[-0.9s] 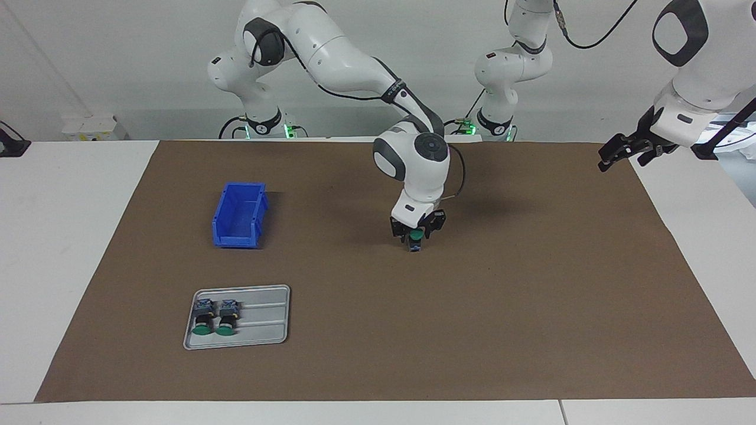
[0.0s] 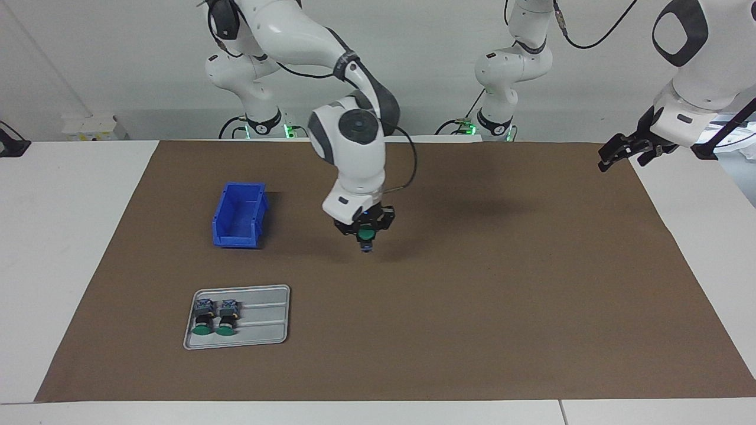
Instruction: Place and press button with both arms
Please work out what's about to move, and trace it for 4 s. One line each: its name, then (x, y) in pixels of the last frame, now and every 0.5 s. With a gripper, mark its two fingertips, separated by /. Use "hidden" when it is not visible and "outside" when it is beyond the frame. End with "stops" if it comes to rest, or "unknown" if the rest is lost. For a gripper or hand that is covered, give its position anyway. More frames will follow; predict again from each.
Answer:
green push button: (366, 241) (302, 226) (238, 212) (235, 214) (235, 217) (236, 219) stops
robot's right gripper: (360, 239)/(373, 237) (250, 214)/(263, 212) (232, 212)/(245, 211) (234, 215)/(246, 213) (230, 217)/(242, 216) (232, 218)/(244, 216) (230, 218)/(246, 216) (221, 214)/(244, 211) (179, 182)/(218, 177)

